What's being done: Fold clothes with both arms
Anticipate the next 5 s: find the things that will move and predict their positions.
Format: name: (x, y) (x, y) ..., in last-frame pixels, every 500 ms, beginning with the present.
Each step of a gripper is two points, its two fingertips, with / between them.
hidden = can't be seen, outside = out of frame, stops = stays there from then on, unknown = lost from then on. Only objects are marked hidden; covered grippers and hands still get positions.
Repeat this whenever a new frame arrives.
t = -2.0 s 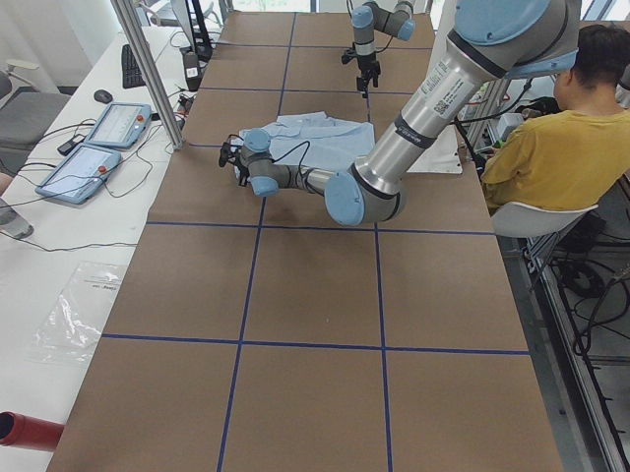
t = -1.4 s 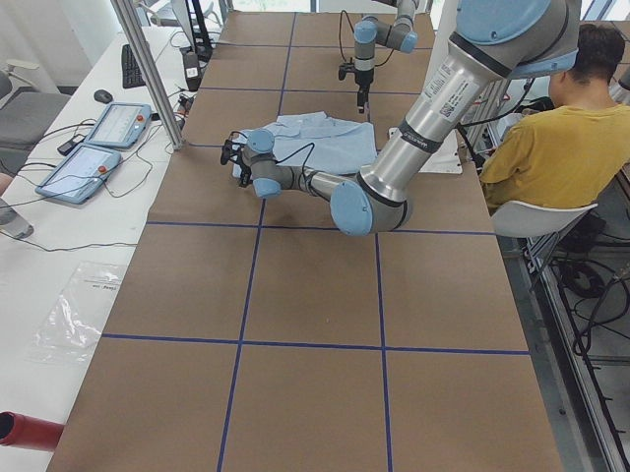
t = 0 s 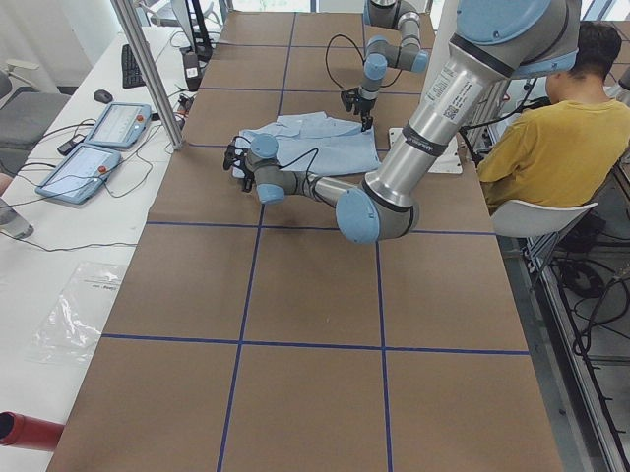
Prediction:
robot's left gripper: (245, 188)/(249, 172) (245, 187)/(249, 172) (245, 187)/(249, 171) (245, 186)/(249, 171) (245, 186)/(249, 170) (246, 182)/(251, 166) (248, 181)/(253, 165) (249, 182)/(253, 166) (249, 182)/(253, 166) (251, 184)/(255, 168) (267, 183)/(268, 166)
robot's right gripper: (363, 132)/(357, 116) (359, 128)/(353, 111) (356, 115)/(351, 98) (360, 107)/(358, 91) (360, 117)/(367, 105) (359, 124)/(373, 118) (355, 124)/(371, 124) (358, 127)/(374, 127) (360, 129)/(374, 128) (365, 130)/(367, 130) (363, 127)/(364, 127)

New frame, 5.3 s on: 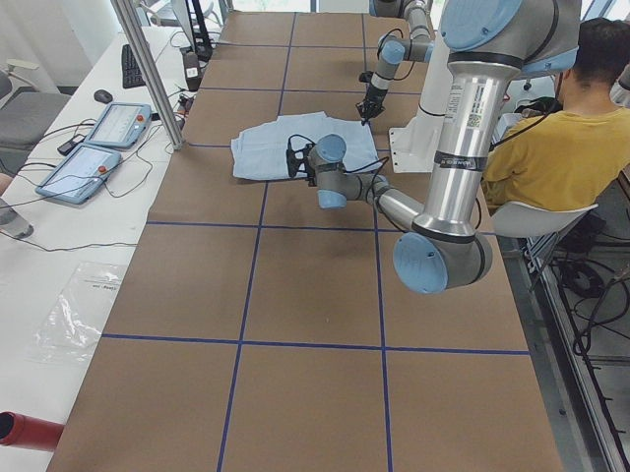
light blue shirt: (306, 147) (306, 147) (306, 147) (305, 147) (305, 147) (304, 147) (298, 145) (290, 144) (283, 145) (276, 146) (274, 146)
robot's left gripper: (308, 179)/(305, 162) (358, 170)/(349, 153) (383, 165)/(374, 150) (382, 169)/(373, 154) (380, 168)/(373, 158) (377, 158)/(377, 158) (371, 127)/(370, 127) (326, 119)/(326, 119) (282, 138)/(282, 137) (255, 150)/(255, 150) (244, 165)/(244, 165)
robot's right gripper: (363, 126)/(364, 126) (364, 126)/(364, 126) (364, 126)/(364, 126) (364, 126)/(364, 126) (365, 126)/(365, 126) (364, 125)/(364, 125) (351, 102)/(352, 102) (322, 88)/(323, 88) (281, 104)/(281, 104) (255, 121)/(255, 121) (248, 125)/(249, 125)

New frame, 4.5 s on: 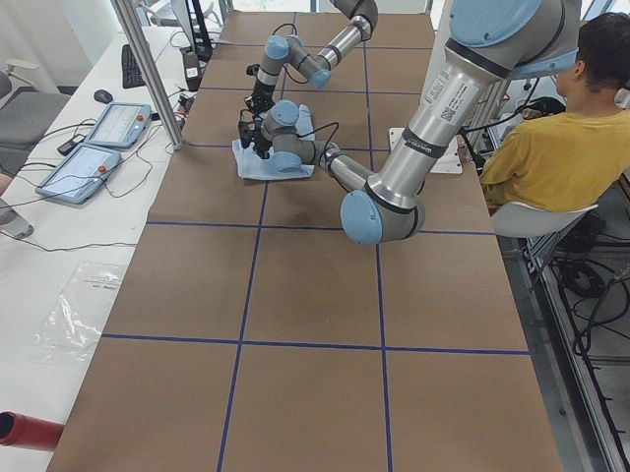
robot's left gripper: (256, 150)/(256, 150) (245, 165)/(245, 164) (243, 166)/(243, 166) (239, 169)/(239, 163) (221, 184)/(224, 163) (180, 223)/(194, 200) (153, 265)/(176, 242) (152, 272)/(176, 246) (175, 282)/(201, 257) (182, 278)/(208, 253) (186, 271)/(212, 247)
robot's right gripper: (255, 121)/(256, 121) (248, 125)/(249, 125) (244, 128)/(245, 128) (238, 126)/(249, 126) (233, 95)/(249, 93) (247, 51)/(257, 46) (263, 18)/(266, 10) (276, 6)/outside (281, 9)/(282, 1) (284, 12)/(285, 3) (285, 12)/(287, 4)

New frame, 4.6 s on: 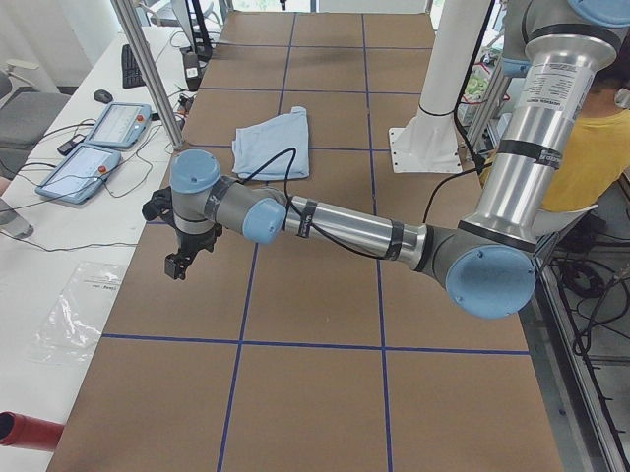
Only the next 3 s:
robot's left gripper: (182, 276)/(208, 251) (194, 276)/(220, 251) (207, 277)/(232, 251) (208, 275)/(232, 250) (207, 271)/(232, 246) (211, 269)/(236, 243) (213, 268)/(237, 242)

